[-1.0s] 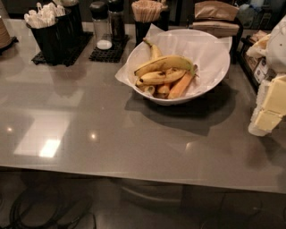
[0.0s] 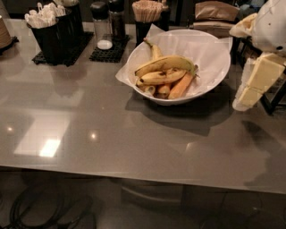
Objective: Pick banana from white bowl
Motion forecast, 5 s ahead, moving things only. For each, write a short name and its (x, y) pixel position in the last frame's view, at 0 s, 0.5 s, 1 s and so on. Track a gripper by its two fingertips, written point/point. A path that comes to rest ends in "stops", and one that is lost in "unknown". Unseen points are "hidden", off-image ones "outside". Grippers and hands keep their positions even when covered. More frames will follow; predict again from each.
robot gripper: (238, 107)/(231, 33) (220, 96)/(211, 28) (202, 85)/(191, 23) (188, 78)/(176, 21) (184, 78)/(172, 24) (180, 77)/(169, 27) (177, 79)/(165, 33) (177, 82)/(166, 39) (178, 82)/(168, 39) (174, 79)/(167, 47) (169, 76)/(166, 55)

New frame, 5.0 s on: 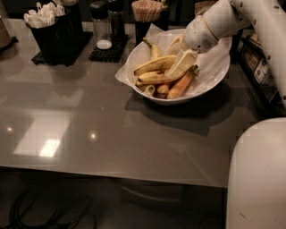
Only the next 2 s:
large yellow banana: (164, 64) (164, 64) (163, 62) (161, 59) (159, 56)
robot gripper: (169, 76)/(166, 55) (169, 76)/(166, 56) (168, 72)/(165, 53) (165, 67)/(163, 49) (163, 61)/(161, 46)

